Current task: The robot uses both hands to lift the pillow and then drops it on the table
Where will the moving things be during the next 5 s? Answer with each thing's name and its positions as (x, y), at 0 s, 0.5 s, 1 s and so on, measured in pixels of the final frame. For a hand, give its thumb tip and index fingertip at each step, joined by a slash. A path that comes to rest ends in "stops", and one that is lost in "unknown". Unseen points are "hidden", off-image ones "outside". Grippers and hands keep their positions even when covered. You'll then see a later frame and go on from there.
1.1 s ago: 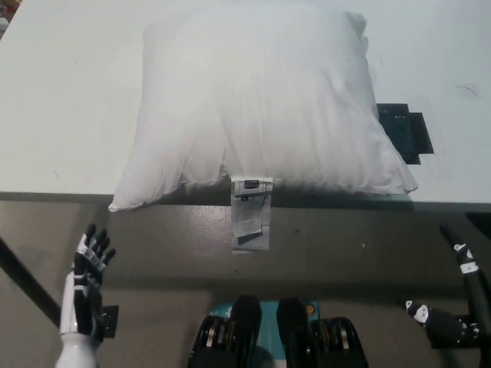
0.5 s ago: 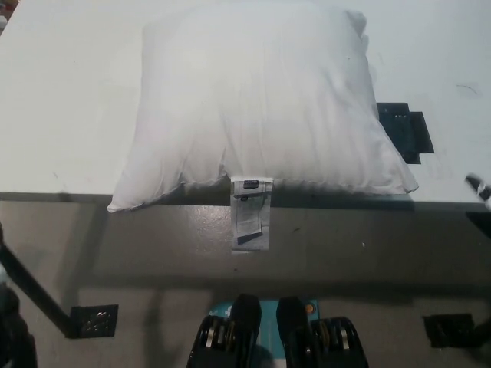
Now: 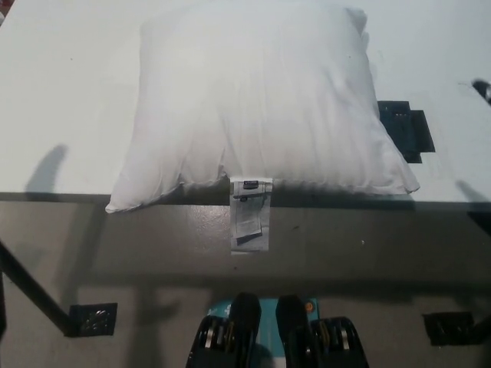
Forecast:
white pillow: (257, 98) (257, 98) (257, 98) (257, 98) (255, 91) (262, 81) (272, 69) (280, 48) (282, 21) (286, 7) (292, 11)
left robot hand: outside outside (74, 11)/(68, 1) (117, 87)/(111, 87) (119, 85)/(123, 94) (146, 63)/(153, 77) (165, 43)/(173, 55) (168, 19)/(177, 25) (137, 0)/(155, 0) (94, 0)/(124, 0) (104, 0)/(132, 0)
right robot hand: (473, 83)/(489, 23) (434, 5)/(489, 0) (405, 64)/(459, 0) (385, 133)/(410, 77) (367, 118)/(383, 68) (350, 125)/(362, 75) (346, 125)/(358, 74) (348, 103)/(368, 52) (359, 68)/(389, 18) (380, 42)/(417, 0) (388, 44)/(423, 0)

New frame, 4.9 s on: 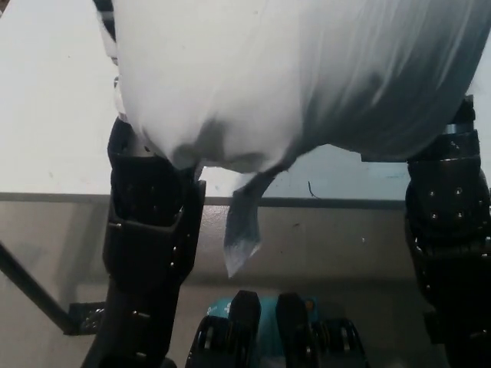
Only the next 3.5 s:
white pillow: (299, 11) (263, 14) (264, 57) (257, 106) (258, 140) (259, 149) stops
left robot hand: (97, 0)/(127, 0) (134, 0)/(149, 0) (137, 29)/(141, 26) (134, 101)/(130, 97) (108, 157)/(110, 134) (43, 182)/(46, 147) (61, 228)/(70, 192) (79, 259)/(91, 228)
right robot hand: (395, 42)/(430, 0) (361, 50)/(399, 0) (351, 94)/(374, 33) (368, 125)/(379, 53) (394, 156)/(410, 69) (417, 168)/(464, 76) (420, 255)/(466, 166) (394, 320)/(429, 245)

